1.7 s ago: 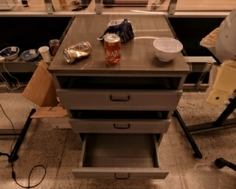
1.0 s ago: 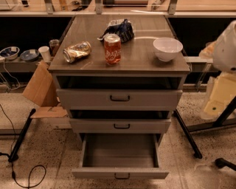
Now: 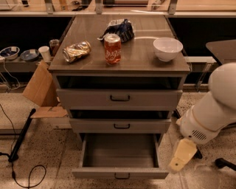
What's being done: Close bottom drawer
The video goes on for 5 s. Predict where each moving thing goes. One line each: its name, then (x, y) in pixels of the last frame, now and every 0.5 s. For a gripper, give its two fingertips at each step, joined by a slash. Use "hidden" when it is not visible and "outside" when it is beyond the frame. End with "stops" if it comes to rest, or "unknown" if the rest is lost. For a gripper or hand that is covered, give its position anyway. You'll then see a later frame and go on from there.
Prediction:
robot gripper with yellow fingers: (171, 171)/(177, 123) (146, 184)/(159, 148) (135, 188)/(150, 161) (131, 188)/(145, 168) (127, 187)/(139, 176) (125, 188)/(133, 182) (122, 188)/(127, 188) (121, 188)/(123, 188) (121, 188)/(122, 188) (124, 188)/(125, 188) (132, 188)/(132, 188)

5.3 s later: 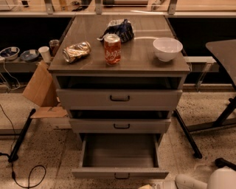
gray drawer with black handle: (121, 156) (121, 156) (121, 156) (121, 156) (121, 156) (121, 154) (121, 153) (121, 150) (121, 147) (121, 145) (120, 143)
robot gripper with yellow fingers: (138, 188)/(138, 188) (140, 188)/(141, 188) (139, 186)/(139, 185) (137, 184)/(137, 182) (137, 181)/(138, 179) (137, 179)/(138, 177) (137, 176)/(138, 174) (134, 171)/(135, 169) (129, 166)/(130, 165) (127, 165)/(127, 164) (125, 163)/(126, 162)

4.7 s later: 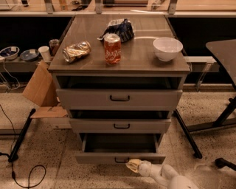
gray drawer with black handle: (121, 145) (120, 143) (120, 141) (120, 139) (120, 137) stops
robot gripper with yellow fingers: (126, 165)/(126, 164) (125, 163)/(125, 161) (124, 160)/(124, 159) (123, 158)/(123, 156) (121, 155)/(121, 154) (119, 154)/(120, 153) (119, 153)/(119, 152) (118, 153)/(118, 151) stops

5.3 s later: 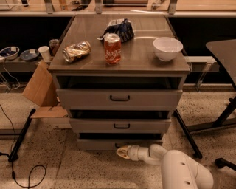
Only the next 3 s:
robot gripper with yellow fingers: (117, 152)/(117, 151) (116, 152)/(116, 151) (115, 152)/(116, 151) (115, 153)/(116, 152) (117, 155)/(117, 154) (118, 157)/(119, 155) (120, 158)/(120, 157)

